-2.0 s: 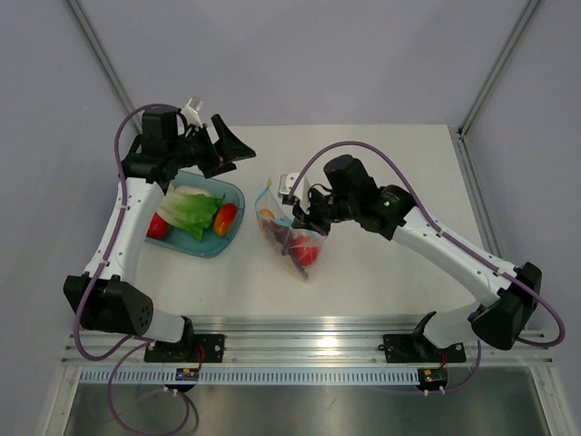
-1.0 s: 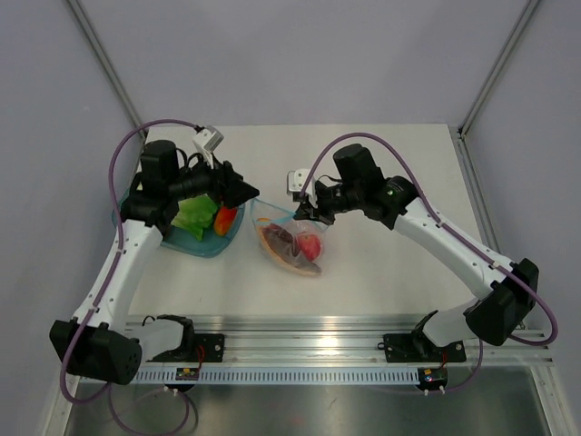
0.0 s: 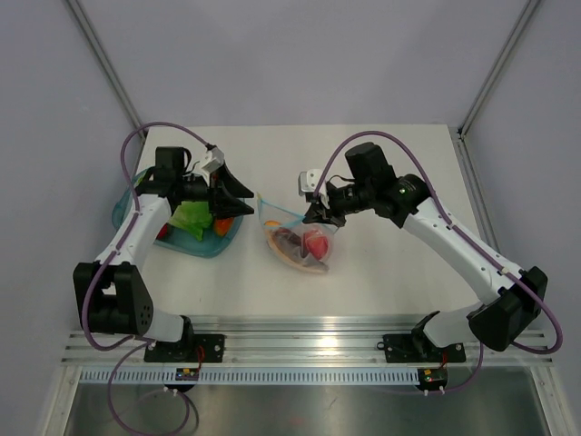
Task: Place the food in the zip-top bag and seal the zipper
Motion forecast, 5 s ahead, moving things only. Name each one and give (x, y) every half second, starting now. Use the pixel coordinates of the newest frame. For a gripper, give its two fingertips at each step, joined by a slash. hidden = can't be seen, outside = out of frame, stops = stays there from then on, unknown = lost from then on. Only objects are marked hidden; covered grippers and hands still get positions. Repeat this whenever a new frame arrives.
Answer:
clear zip-top bag with blue zipper and food inside: (296, 234) (294, 234) (300, 231) (288, 228) (272, 223) (280, 200) (273, 204) (272, 209) (272, 214) (274, 219) (274, 220)
robot's left gripper: (255, 196)/(255, 210) (265, 205)/(264, 216) (265, 212)/(265, 212) (263, 199)/(263, 199) (271, 194)/(271, 194) (272, 176)/(272, 176) (272, 177)/(272, 177) (271, 184)/(271, 184) (273, 190)/(273, 190) (273, 197)/(273, 197) (272, 198)/(272, 198)
robot's right gripper: (304, 219)/(304, 219) (302, 216)/(302, 216) (303, 216)/(303, 209) (299, 203)/(302, 188) (279, 156)/(286, 146) (281, 161)/(291, 152) (276, 175)/(283, 162) (280, 181)/(284, 166) (283, 183)/(284, 167) (280, 187)/(280, 173) (278, 185)/(278, 179)

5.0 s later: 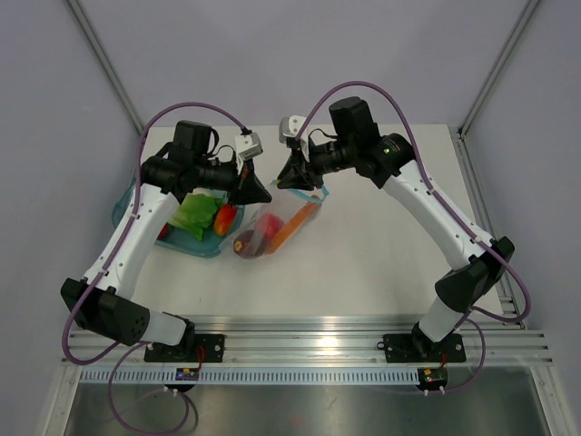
clear zip-top bag with blue zipper and food inside: (274, 220) (277, 218) (284, 215) (281, 218) (278, 218) (270, 215) (260, 210) (264, 208) (281, 219) stops
robot's left gripper: (272, 198)/(272, 198) (272, 198)/(272, 198) (275, 190)/(276, 197) (279, 191)/(279, 191) (279, 191)/(279, 191) (278, 188)/(278, 188) (269, 179)/(269, 179) (266, 174)/(266, 174) (261, 165)/(261, 166) (280, 167)/(284, 188) (289, 178)/(292, 195)
robot's right gripper: (278, 185)/(278, 180) (278, 183)/(278, 183) (278, 185)/(278, 185) (278, 184)/(278, 184) (277, 185)/(277, 181) (277, 181)/(277, 181) (280, 182)/(280, 182) (288, 187)/(288, 187) (304, 203)/(304, 203) stops

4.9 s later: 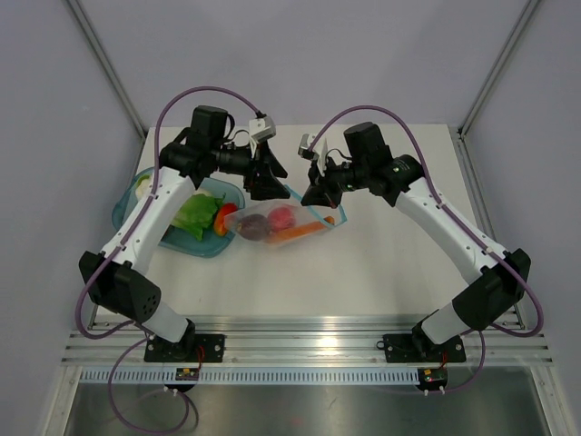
clear zip-top bag with blue zipper and food inside: (282, 218) (291, 217) (299, 216) (294, 208) (294, 205) (311, 203) (310, 209) (309, 207) (303, 205) (305, 205) (309, 212)
robot's left gripper: (288, 176)/(291, 194) (294, 192)/(294, 192) (295, 188)/(295, 188) (283, 172)/(283, 172) (273, 172)/(273, 172) (273, 169)/(273, 169) (279, 169)/(279, 169) (282, 169)/(282, 169) (282, 164)/(286, 169) (274, 149)/(283, 164) (287, 155)/(289, 179)
robot's right gripper: (303, 200)/(303, 200) (303, 198)/(303, 198) (306, 197)/(306, 197) (298, 180)/(298, 180) (301, 185)/(301, 185) (314, 184)/(314, 184) (320, 191)/(320, 191) (313, 193)/(313, 193) (308, 189)/(308, 189) (310, 187)/(310, 187) (312, 194)/(312, 194)

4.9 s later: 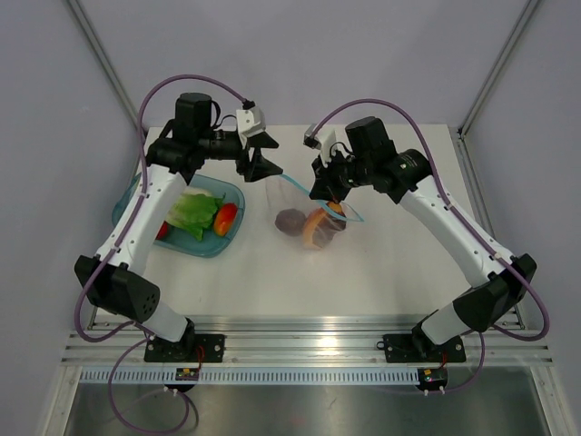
clear zip-top bag with blue zipper and food inside: (310, 211) (308, 217) (306, 222) (304, 226) (305, 229) (303, 229) (299, 228) (287, 227) (278, 228) (270, 233) (270, 237)
robot's left gripper: (280, 147)/(284, 170) (298, 174)/(297, 198) (302, 189)/(301, 205) (303, 203)/(303, 203) (302, 207)/(302, 207) stops
robot's right gripper: (312, 194)/(312, 194) (311, 196)/(311, 196) (312, 200)/(312, 200) (310, 204)/(317, 193) (350, 200)/(362, 187) (347, 208)/(356, 196) (347, 210)/(356, 200) (328, 216)/(336, 205) (314, 212)/(322, 201) (305, 207)/(313, 198) (305, 208)/(310, 202)

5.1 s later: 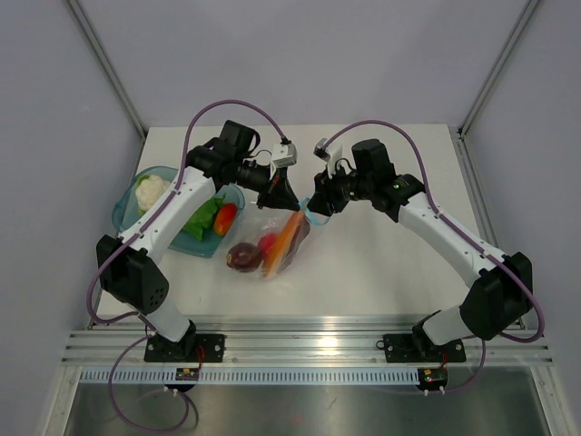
clear zip-top bag with blue zipper and food inside: (271, 238) (275, 233) (287, 231) (289, 230) (294, 230) (299, 227) (326, 213) (341, 208) (337, 215) (341, 204) (327, 214)
robot's left gripper: (301, 208)/(301, 208) (301, 207)/(301, 207) (303, 206)/(303, 207) (303, 206)/(303, 206) (303, 206)/(303, 206) (303, 206)/(303, 206) (309, 202)/(309, 202) (317, 190)/(317, 203) (313, 189)/(314, 203) (308, 182)/(310, 197) (303, 179)/(305, 196)
robot's right gripper: (306, 208)/(312, 202) (314, 213)/(322, 204) (326, 218)/(335, 208) (333, 221)/(343, 212) (342, 213)/(354, 204) (345, 213)/(346, 212) (359, 192)/(359, 192) (351, 203)/(351, 203) (344, 198)/(344, 198) (346, 205)/(346, 205) (347, 197)/(347, 197)

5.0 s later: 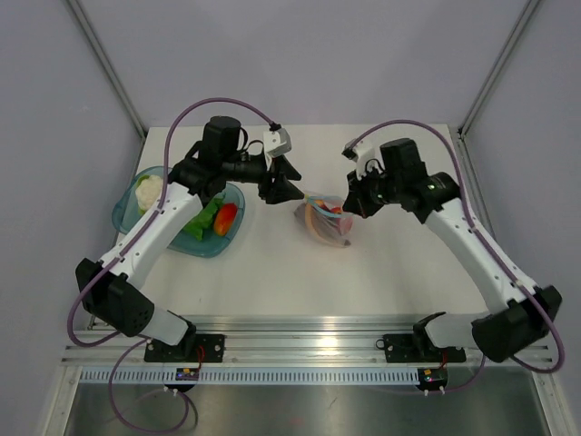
clear zip-top bag with blue zipper and food inside: (325, 217) (329, 209) (332, 208) (331, 209) (336, 212) (335, 211) (332, 213) (329, 217) (329, 221) (337, 218) (333, 221)
robot's left gripper: (302, 179)/(305, 195) (298, 174)/(302, 192) (300, 171)/(303, 189) (303, 182)/(304, 192) (305, 182)/(305, 194) (307, 179)/(307, 193) (307, 191)/(307, 196) (306, 197)/(306, 200) (296, 205)/(297, 207) (298, 198)/(299, 213) (306, 199)/(306, 207)
robot's right gripper: (345, 207)/(345, 207) (345, 173)/(345, 173) (342, 184)/(342, 184) (341, 186)/(341, 186) (341, 186)/(341, 186) (340, 187)/(340, 187) (339, 190)/(339, 190) (343, 192)/(343, 192) (348, 194)/(348, 194) stops

